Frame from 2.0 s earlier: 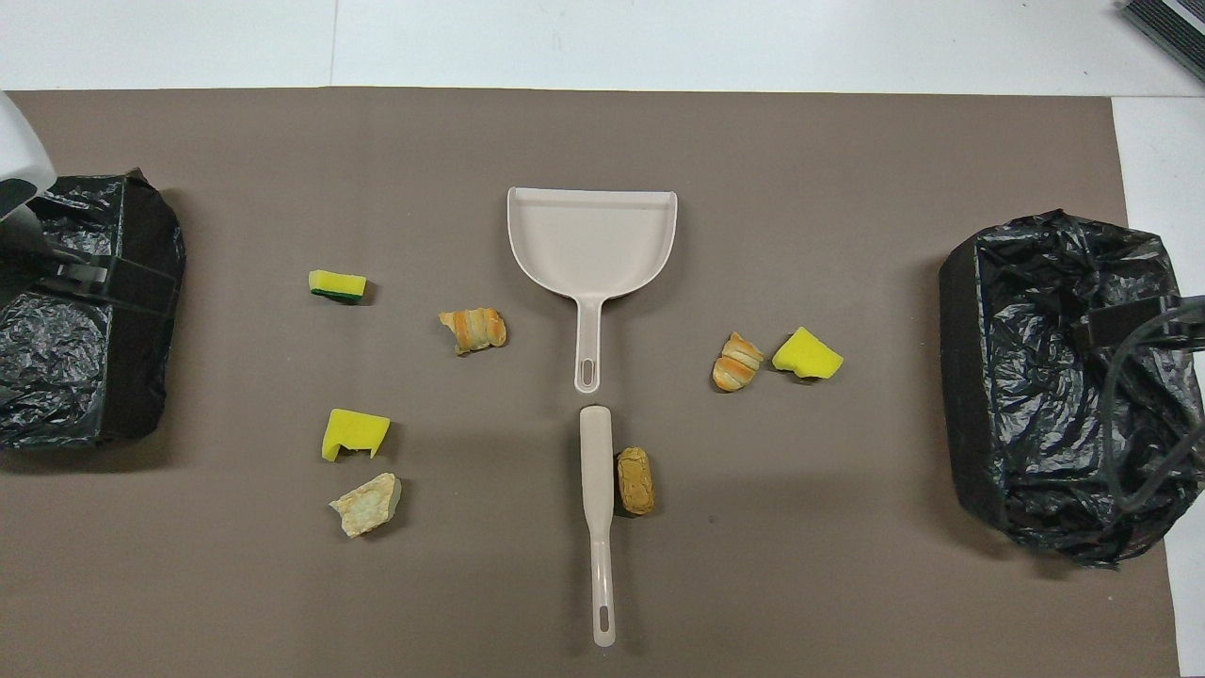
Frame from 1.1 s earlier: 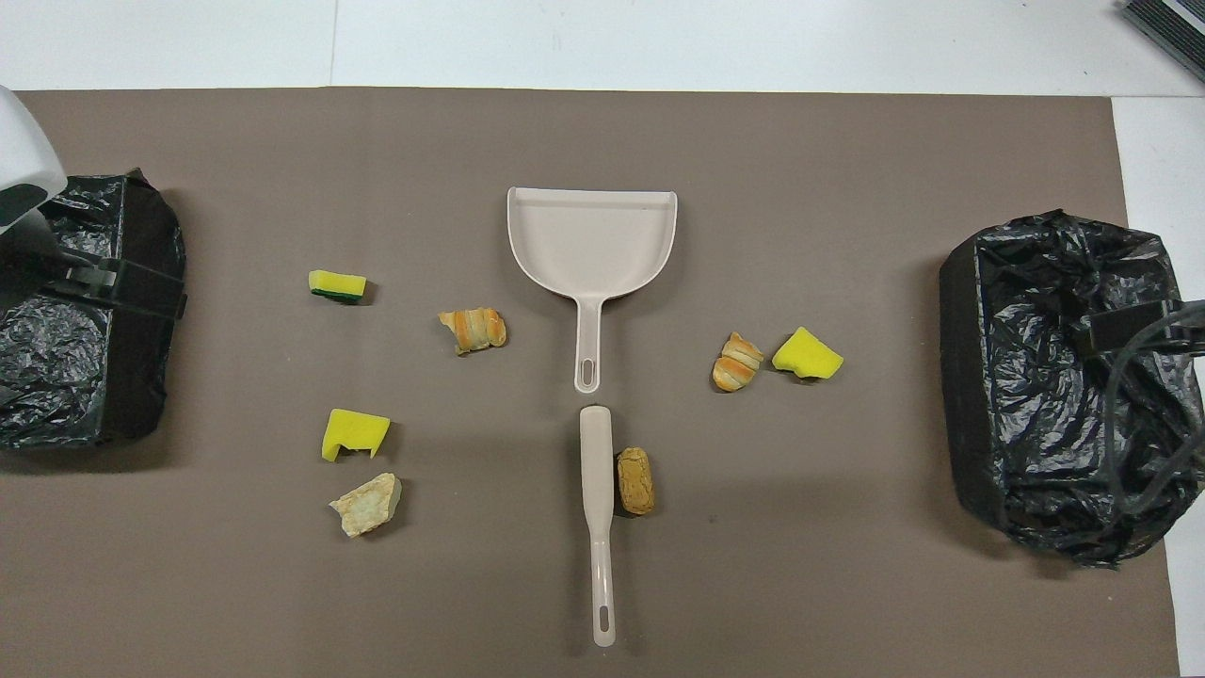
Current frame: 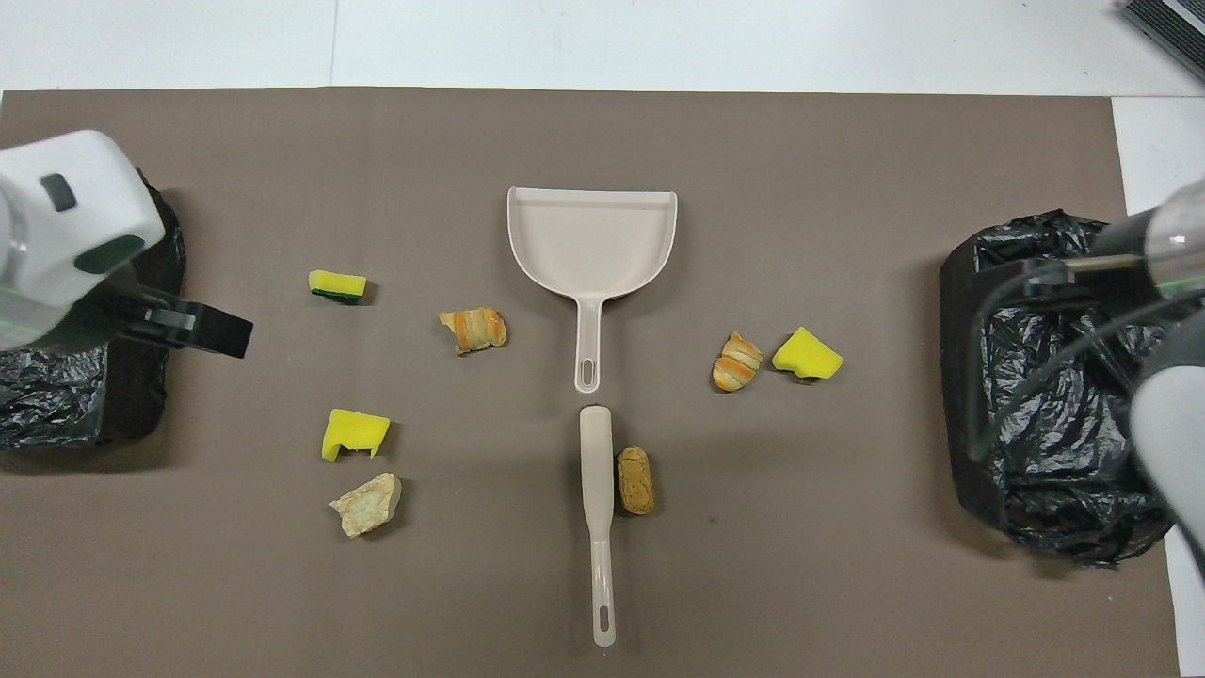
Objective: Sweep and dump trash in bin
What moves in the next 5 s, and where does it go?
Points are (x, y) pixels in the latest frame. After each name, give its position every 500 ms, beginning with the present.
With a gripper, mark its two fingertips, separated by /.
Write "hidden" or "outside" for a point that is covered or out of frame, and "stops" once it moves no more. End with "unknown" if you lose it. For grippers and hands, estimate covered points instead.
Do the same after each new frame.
beige dustpan: (591, 260) (591, 260) (591, 260) (593, 259) (611, 251) (674, 213) (709, 211) (685, 278) (656, 328) (607, 374) (592, 379)
beige hand brush: (599, 518) (599, 518) (599, 518) (599, 518) (600, 518) (588, 506) (492, 446) (341, 362) (272, 320) (238, 286) (308, 312)
small yellow-green sponge piece: (337, 286) (337, 286) (337, 286) (337, 286) (337, 286) (337, 286) (337, 286) (337, 286) (337, 286) (340, 287) (365, 299)
brown oblong nugget: (636, 480) (636, 480) (636, 480) hidden (645, 484) (676, 499) (676, 505) (676, 505) (676, 505) (676, 505) hidden
robot's left gripper: (420, 511)/(321, 492) (539, 599)/(449, 582) (607, 586)/(530, 573) (622, 573)/(552, 561) (615, 575)/(570, 567) (588, 571)/(568, 566) (477, 486)/(454, 484) (327, 410)/(304, 411) (220, 336)/(198, 335) (240, 342)/(219, 341) (310, 366)/(290, 361)
robot's right gripper: (839, 256)/(757, 246) (691, 278)/(618, 260) (613, 325)/(544, 313) (600, 325)/(565, 319) (614, 322)/(591, 319) (718, 265)/(694, 269) (799, 260)/(780, 275) (780, 303)/(773, 327) (720, 338)/(721, 363) (687, 355)/(687, 379) (671, 369)/(669, 393)

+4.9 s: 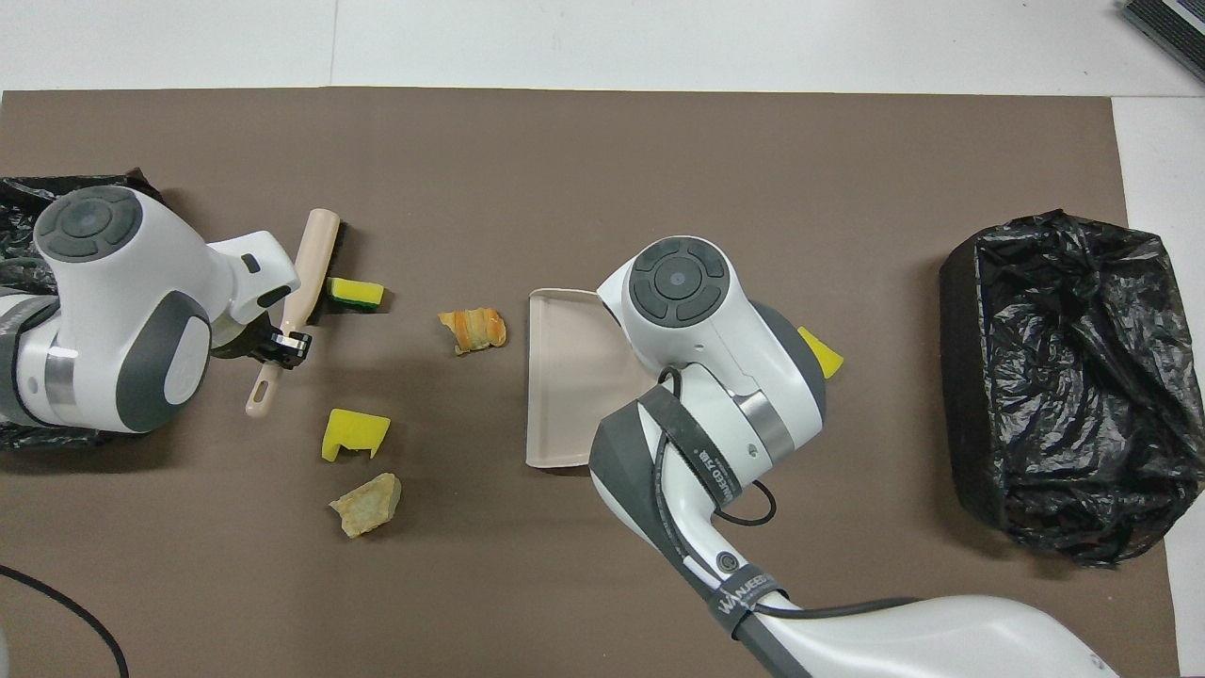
beige hand brush: (298, 307) (379, 347) (444, 410) (491, 404) (437, 450) (375, 500) (336, 518) (364, 480) (435, 440) (512, 431) (481, 453)
small yellow-green sponge piece: (356, 294) (429, 336) (486, 416) hidden hidden (484, 420) (484, 420) (484, 420) (502, 421) hidden (561, 403)
torn croissant piece: (473, 330) (478, 330) (505, 370) (556, 421) (561, 427) (561, 429) (561, 429) (561, 429) (561, 429) (587, 426) (587, 426)
notched yellow sponge piece: (354, 433) (354, 433) hidden hidden hidden hidden (354, 433) (390, 408) (456, 376) (518, 352) (483, 360)
pale bread chunk: (367, 503) (367, 503) hidden hidden hidden hidden (367, 503) (409, 482) hidden hidden hidden
robot's left gripper: (300, 363)/(280, 359) (399, 415)/(381, 407) (459, 473)/(440, 466) (498, 456)/(476, 454) (435, 518)/(412, 524) (355, 572)/(334, 584) (344, 573)/(324, 587) (398, 513)/(379, 524) (487, 467)/(468, 473) (553, 471)/(532, 474) (497, 504)/(474, 508)

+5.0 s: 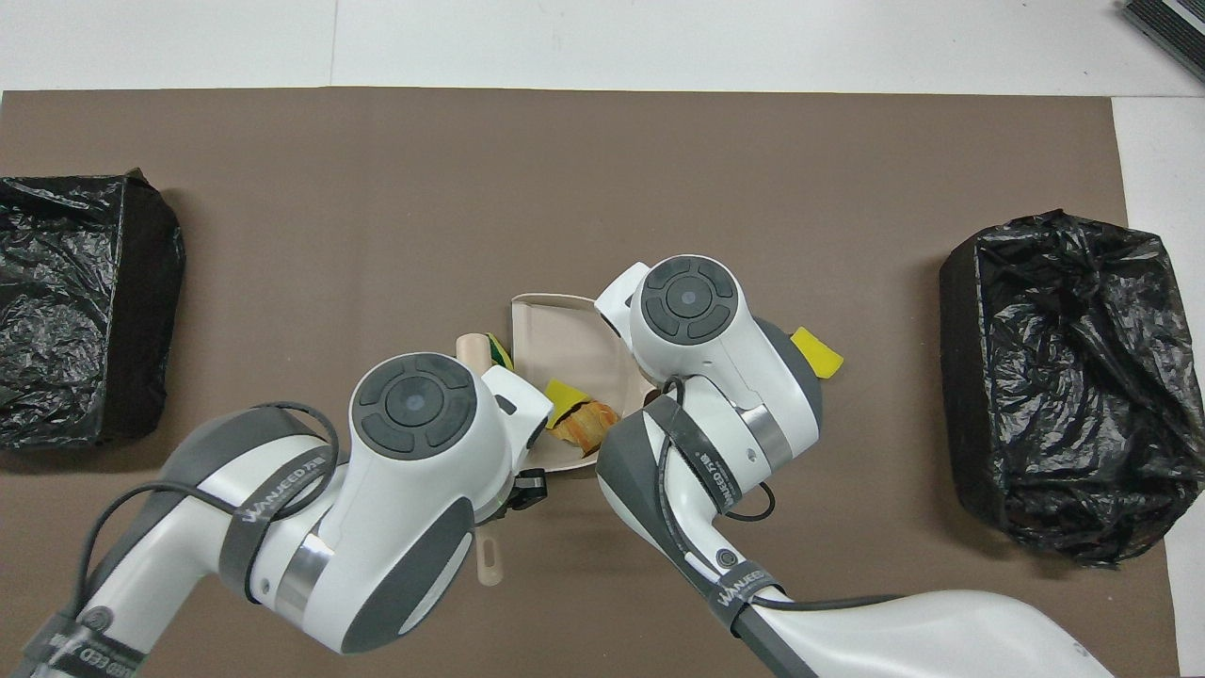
beige dustpan: (582, 382) (582, 382) (582, 382) (582, 382) (582, 383) (589, 403) (598, 412) stops
beige hand brush: (480, 454) (407, 414) (428, 421) (448, 433) (482, 457) (363, 545) (372, 526) (438, 484) (499, 457) (517, 434) (486, 433)
small yellow-green sponge piece: (561, 403) (561, 403) (561, 403) (563, 400) (569, 390) (576, 410) (587, 420) stops
torn croissant piece: (587, 426) (587, 426) (587, 426) (587, 427) (588, 430) (593, 446) (602, 455) stops
notched yellow sponge piece: (482, 360) (478, 362) (487, 362) (510, 358) (563, 347) (567, 369) (578, 380) stops
pale bread chunk: hidden (452, 461) (452, 461) (458, 465) (474, 476) (474, 476) (474, 476) (491, 470) (530, 461) (550, 459) (551, 454)
robot's left gripper: (494, 505)/(472, 508) (415, 464)/(393, 466) (427, 471)/(407, 468) (498, 498)/(477, 494) (453, 530)/(431, 529) (385, 590)/(363, 600) (422, 544)/(405, 559) (487, 515)/(470, 528) (537, 498)/(519, 508) (561, 471)/(542, 480) (481, 486)/(459, 490)
robot's right gripper: (668, 363)/(669, 387) (668, 363)/(669, 387) (669, 364)/(669, 387) (671, 365)/(671, 388) (672, 366)/(673, 389) (677, 380)/(679, 403) (688, 388)/(689, 411) stops

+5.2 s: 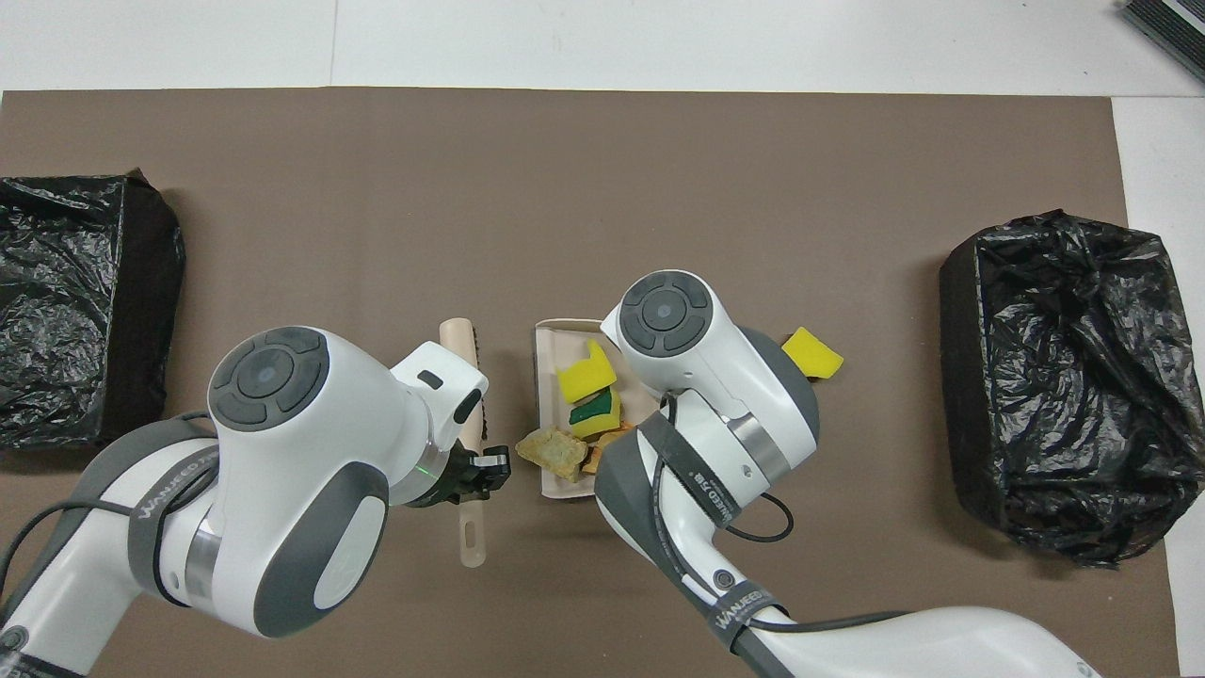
beige dustpan: (604, 407) (614, 358) (661, 296) (806, 273) (1104, 351) (1178, 380) (1184, 380) (1172, 372) (1125, 349) (1030, 302) (950, 286)
beige hand brush: (465, 439) (458, 503) (483, 536) (518, 573) (535, 584) stops
small yellow-green sponge piece: (593, 412) (600, 367) (656, 311) (821, 295) (1117, 362) hidden hidden (1058, 373) (1058, 373) hidden (1064, 371)
torn croissant piece: (608, 450) (608, 410) (652, 357) (798, 342) (1098, 413) (1189, 442) (1149, 438) (1049, 423) stops
notched yellow sponge piece: (586, 373) (600, 324) (658, 263) (820, 242) (1114, 312) (1191, 345) (1154, 343) (1065, 329) (1058, 328) hidden hidden
pale bread chunk: (550, 450) (550, 395) (600, 325) (765, 290) (1075, 357) (1168, 385) (1124, 377) (1016, 354) (1007, 352) hidden hidden
robot's left gripper: (472, 507)/(450, 510) (469, 562)/(446, 563) (511, 622)/(489, 622) (542, 648)/(521, 648) (541, 646)/(520, 647) (566, 619)/(499, 617) (414, 475)/(327, 458) (170, 371)/(63, 346) (157, 332)/(49, 308) stops
robot's right gripper: (699, 382)/(699, 405) (712, 353)/(709, 376) (820, 287)/(815, 312) (1054, 310)/(1055, 337) outside outside outside outside outside outside (867, 319)/(844, 340)

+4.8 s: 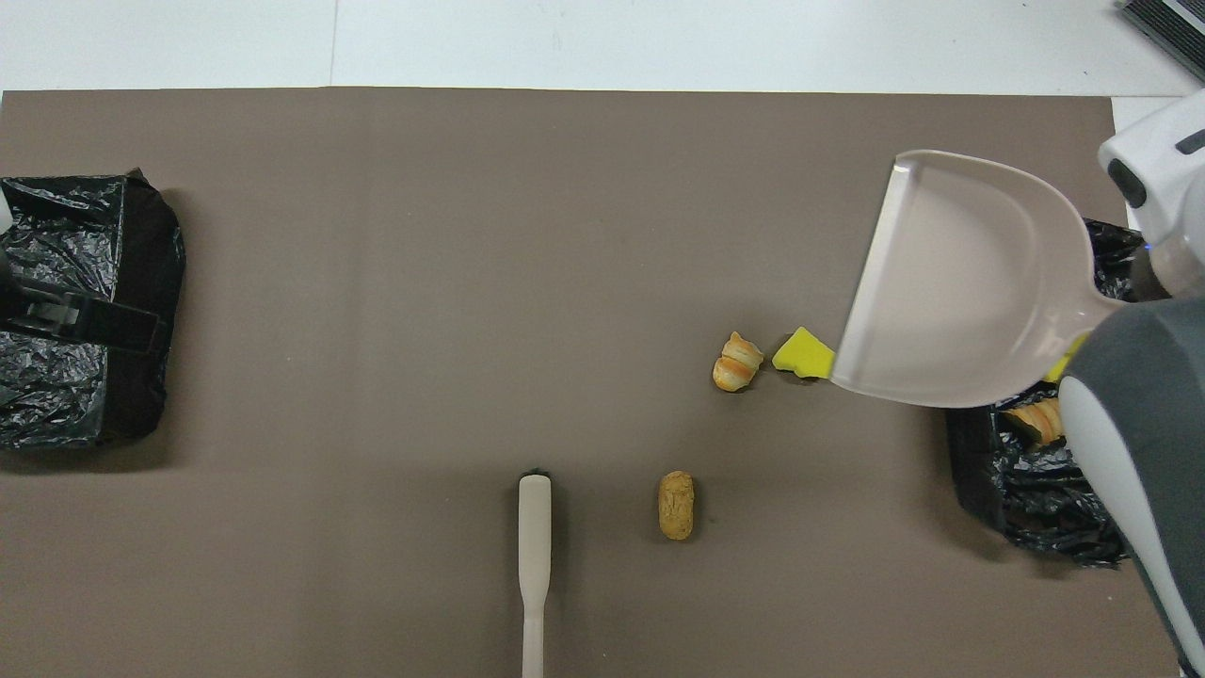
beige dustpan: (979, 284) (812, 291) (576, 301) (551, 305) (541, 303) stops
beige hand brush: (535, 584) (535, 584) (535, 584) (535, 584) (535, 584) (535, 584) (535, 584) (535, 584) (535, 584) (539, 588) (584, 589)
robot's left gripper: (152, 334)/(42, 311) (152, 333)/(42, 311) (151, 333)/(41, 311) (147, 332)/(37, 311) (149, 333)/(38, 311) (150, 333)/(39, 311) (158, 334)/(48, 311) (160, 334)/(50, 311) (162, 334)/(53, 311) (175, 337)/(66, 312) (201, 343)/(96, 316)
robot's right gripper: (1031, 306)/(1012, 335) (702, 347)/(676, 357) (564, 380)/(539, 378) (544, 379)/(520, 376) (578, 385)/(508, 385) (604, 495)/(520, 499) (590, 619)/(511, 623) (575, 635)/(504, 640) (550, 649)/(518, 651) (562, 658)/(541, 659) (660, 639)/(638, 637)

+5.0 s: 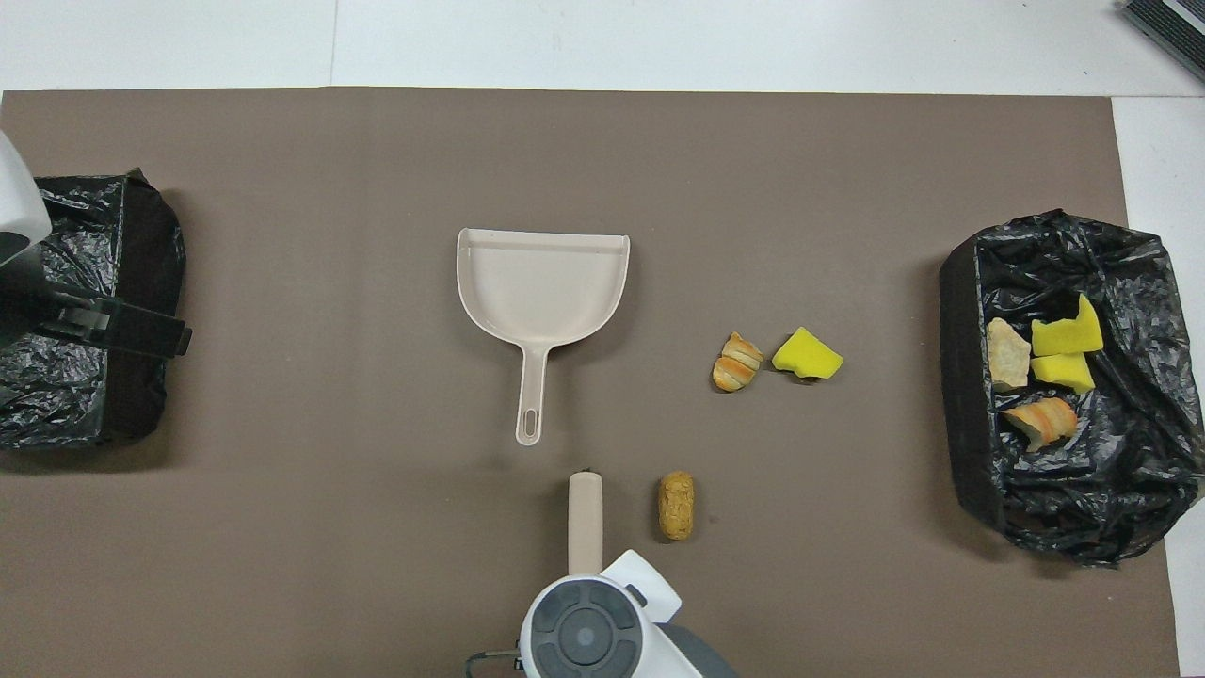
beige dustpan: (540, 303) (540, 303) (540, 303) (540, 303) (542, 302) (545, 300) (521, 298) (476, 294) (483, 326) (476, 383) (479, 399)
beige hand brush: (586, 589) (772, 459) (873, 398) (842, 401) (814, 407) (826, 399) (809, 401) (766, 410) (739, 422) (687, 435) (631, 437)
striped croissant tip: (738, 362) (738, 362) (738, 362) (718, 366) (702, 370) (694, 371) (691, 371) (691, 371) (672, 384) (636, 410) (595, 428)
yellow sponge wedge: (808, 354) (808, 354) (808, 354) (770, 352) (742, 348) (734, 344) (727, 343) (720, 343) (699, 351) (649, 365) (593, 366)
robot's left gripper: (203, 343)/(98, 316) (240, 347)/(138, 316) (418, 367)/(325, 350) (539, 385)/(461, 375) (567, 386)/(500, 377) (541, 381)/(518, 378) (479, 346)/(455, 339) (408, 363)/(389, 347) (400, 401)/(387, 380) (368, 410)/(363, 385) (376, 424)/(373, 400)
robot's right gripper: (663, 638)/(641, 635) (819, 492)/(797, 494) (927, 425)/(908, 432) (851, 447)/(833, 453) (810, 450)/(791, 454) (855, 438)/(835, 443) (857, 438)/(837, 443) (781, 454)/(762, 457) (730, 471)/(711, 472) (697, 482)/(678, 482) (647, 483)/(629, 482)

